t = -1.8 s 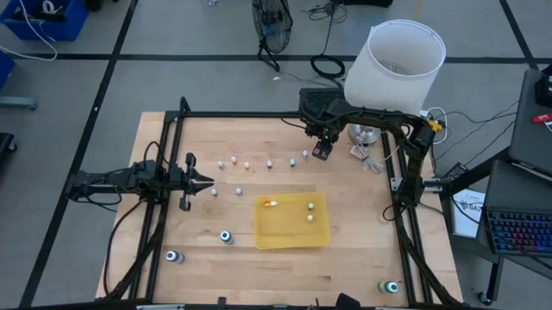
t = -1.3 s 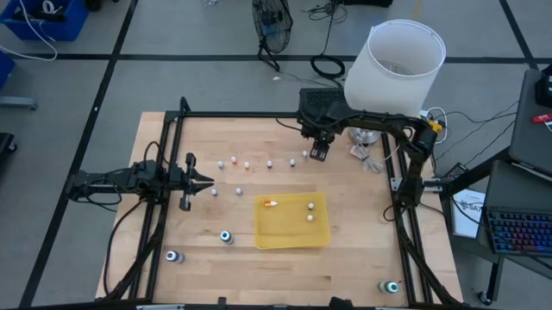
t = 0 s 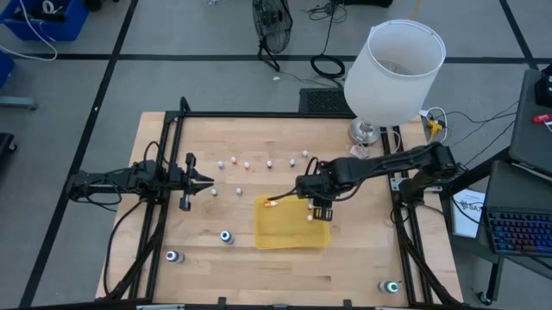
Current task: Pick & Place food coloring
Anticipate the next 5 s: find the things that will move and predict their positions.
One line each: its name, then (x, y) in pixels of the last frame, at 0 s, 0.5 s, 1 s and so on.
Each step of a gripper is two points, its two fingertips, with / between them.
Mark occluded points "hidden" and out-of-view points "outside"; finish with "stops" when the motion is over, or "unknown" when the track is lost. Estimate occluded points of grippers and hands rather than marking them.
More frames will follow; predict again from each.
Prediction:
robot's right gripper: (319, 198)/(319, 190) (319, 199)/(320, 191) (319, 199)/(320, 191) (319, 200)/(320, 192) (324, 197)/(324, 190) (322, 200)/(323, 193) (323, 203)/(323, 191) (322, 201)/(322, 189) (297, 153)/(299, 141) (300, 145)/(303, 134) (304, 151)/(307, 142)

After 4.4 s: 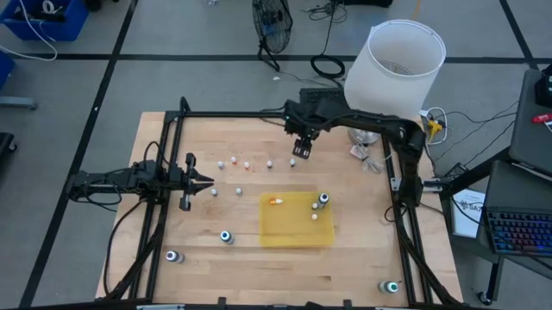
robot's right gripper: (300, 142)/(304, 131) (303, 150)/(306, 140) (303, 156)/(306, 146) (302, 157)/(305, 147) (303, 153)/(305, 147) (302, 152)/(303, 149) (299, 168)/(299, 165) (298, 204)/(298, 201) (297, 209)/(297, 207) stops

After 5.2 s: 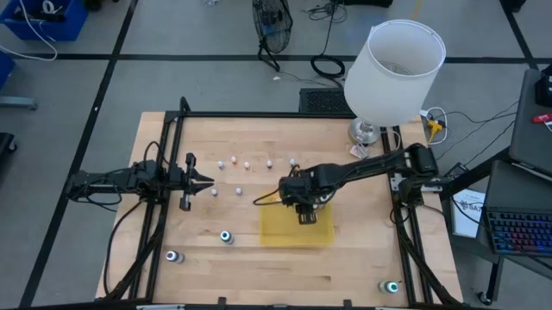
robot's right gripper: (296, 205)/(294, 197) (290, 153)/(292, 144) (290, 151)/(292, 141) (290, 162)/(292, 152) (289, 167)/(291, 157) (290, 166)/(292, 158) (290, 165)/(291, 159) (289, 164)/(290, 159) (289, 164)/(289, 162) (291, 188)/(291, 185) (299, 204)/(298, 200)

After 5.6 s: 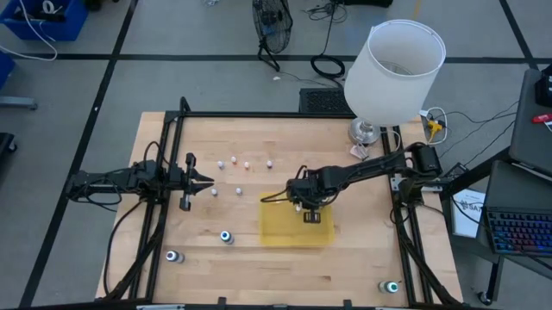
robot's right gripper: (303, 202)/(303, 199) (301, 203)/(301, 200) (300, 206)/(300, 199) (298, 204)/(298, 198) (308, 205)/(308, 199) (308, 219)/(309, 212) (352, 270)/(357, 266) (386, 284)/(394, 282) (392, 283)/(400, 280) (388, 288)/(396, 285) (389, 289)/(397, 286)

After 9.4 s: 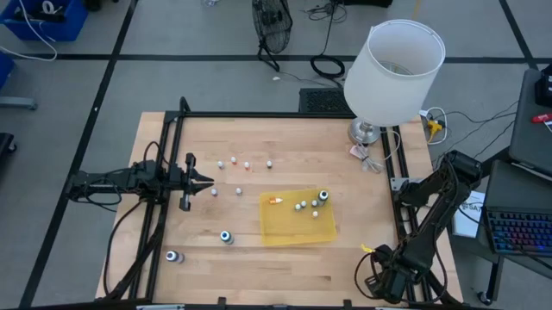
large green food coloring bottle: hidden hidden (329, 247) (315, 230) hidden hidden hidden hidden (330, 235) stops
robot's right gripper: (386, 285)/(392, 281) (360, 265)/(365, 261) (336, 250)/(340, 244) (323, 224)/(325, 217) (331, 228)/(333, 222) (332, 234)/(333, 227) (330, 238)/(333, 225) (330, 231)/(334, 220) (339, 201)/(343, 190) (346, 182)/(351, 173) (342, 175)/(344, 165)

